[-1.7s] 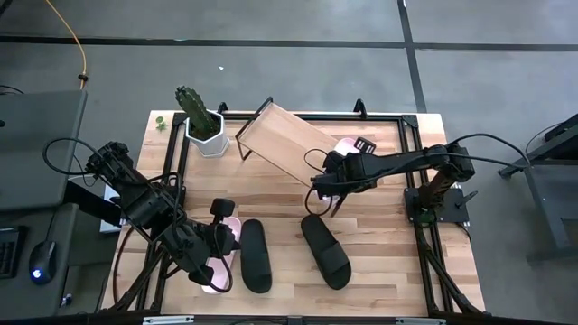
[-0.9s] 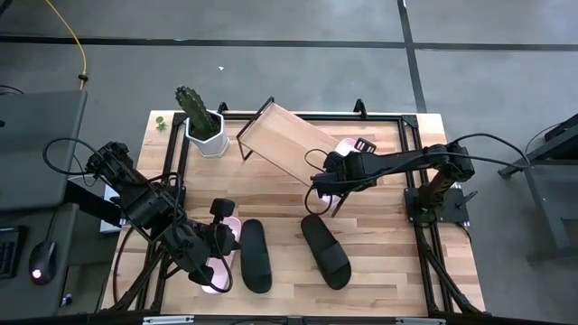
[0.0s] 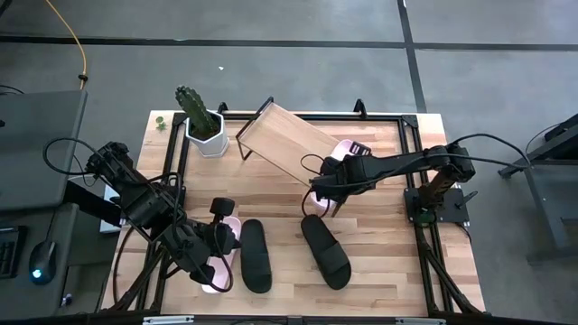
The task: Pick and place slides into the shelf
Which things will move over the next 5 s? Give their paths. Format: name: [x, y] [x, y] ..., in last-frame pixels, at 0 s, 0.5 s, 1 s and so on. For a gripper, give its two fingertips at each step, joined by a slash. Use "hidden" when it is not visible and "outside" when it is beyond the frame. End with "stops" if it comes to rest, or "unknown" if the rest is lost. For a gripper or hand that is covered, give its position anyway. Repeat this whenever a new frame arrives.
robot's right gripper: [341, 172]/[345, 165] [345, 173]/[349, 166] [342, 175]/[345, 168] [339, 176]/[342, 169] [335, 178]/[339, 170] [333, 182]/[339, 169] [333, 187]/[338, 174] [337, 183]/[343, 169] [342, 177]/[349, 164] stops

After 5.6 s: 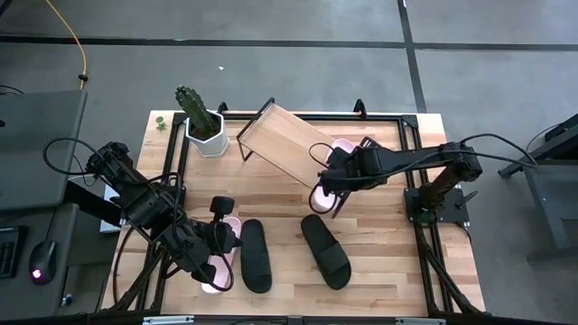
robot's left gripper: [242, 243]/[242, 244] [242, 243]/[242, 244] [237, 245]/[237, 245] [224, 246]/[224, 246] [212, 243]/[212, 243] [203, 244]/[203, 244] [215, 246]/[215, 246] [215, 252]/[215, 252] [220, 270]/[220, 270] [224, 263]/[223, 269] [224, 253]/[223, 262]
robot's right gripper: [343, 168]/[352, 157] [344, 172]/[351, 161] [330, 186]/[336, 175] [309, 205]/[312, 192] [310, 212]/[313, 199] [309, 214]/[314, 200] [306, 218]/[309, 205] stops

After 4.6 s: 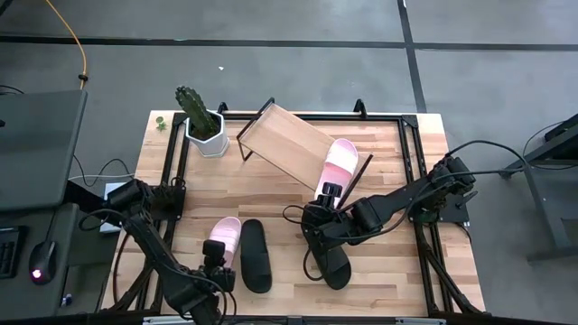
pink slide sandal: [221, 255] [221, 255] [221, 255] [221, 255] [222, 255] [222, 254] [223, 251] [232, 239] [246, 229] [253, 217] [260, 203]
robot's left gripper: [225, 261]/[224, 269] [222, 248]/[221, 258] [219, 237]/[219, 245] [223, 237]/[222, 245] [222, 240]/[222, 241] [222, 238]/[222, 239] [223, 234]/[223, 235] [234, 223]/[234, 223] [248, 215]/[248, 216] [260, 213]/[260, 213] [259, 190]/[259, 190]
robot's right gripper: [305, 217]/[309, 204] [305, 218]/[309, 205] [305, 218]/[309, 205] [305, 218]/[309, 205] [305, 218]/[309, 205] [305, 218]/[309, 205] [305, 218]/[308, 205] [311, 214]/[314, 201] [319, 206]/[323, 194] [323, 203]/[328, 191] [329, 205]/[335, 193]

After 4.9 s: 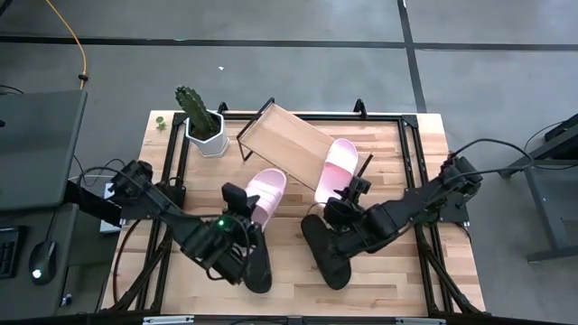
pink slide sandal: [258, 207] [265, 188] [284, 182] [289, 170] [293, 163] [298, 160] [300, 159] [305, 162] [308, 162] [312, 162] [317, 166]
robot's left gripper: [259, 195]/[259, 195] [267, 177]/[267, 177] [286, 170]/[286, 170] [292, 154]/[292, 154] [298, 143]/[298, 143] [301, 142]/[301, 142] [305, 143]/[305, 144] [310, 146]/[310, 147] [313, 146]/[313, 146] [316, 147]/[316, 147] [325, 154]/[325, 154]

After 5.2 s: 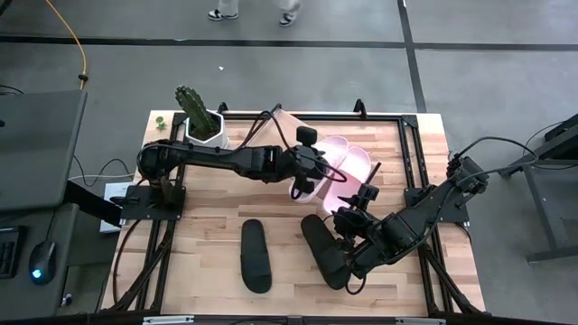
robot's left gripper: [324, 154]/[324, 154] [319, 143]/[319, 144] [323, 148]/[323, 148] [325, 152]/[325, 153] [325, 149]/[326, 157] [320, 140]/[321, 153] [311, 142]/[312, 156] [289, 158]/[291, 173] [280, 188]/[280, 193] [276, 195]/[276, 197] [274, 196]/[274, 196]
robot's right gripper: [332, 211]/[338, 198] [332, 211]/[338, 198] [332, 211]/[338, 198] [332, 211]/[338, 198] [332, 211]/[338, 198] [332, 211]/[338, 198] [333, 206]/[339, 194] [333, 197]/[341, 186] [337, 175]/[342, 170] [341, 159]/[341, 159] [328, 158]/[328, 158]

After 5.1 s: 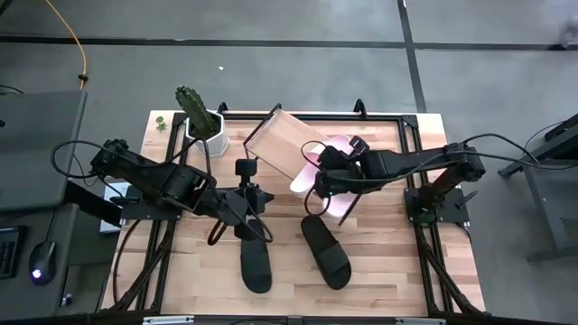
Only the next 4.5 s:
robot's left gripper: [273, 196]/[273, 197] [273, 196]/[273, 197] [273, 196]/[273, 197] [273, 199]/[273, 200] [273, 200]/[273, 201] [273, 200]/[273, 200] [273, 200]/[273, 200] [263, 201]/[263, 202] [251, 226]/[251, 228] [248, 233]/[248, 235]
robot's right gripper: [328, 158]/[328, 158] [326, 159]/[326, 159] [333, 163]/[333, 163] [331, 173]/[331, 173] [330, 165]/[330, 165] [340, 166]/[340, 166] [326, 166]/[326, 166] [319, 175]/[319, 175] [309, 207]/[309, 207] [312, 247]/[312, 247]

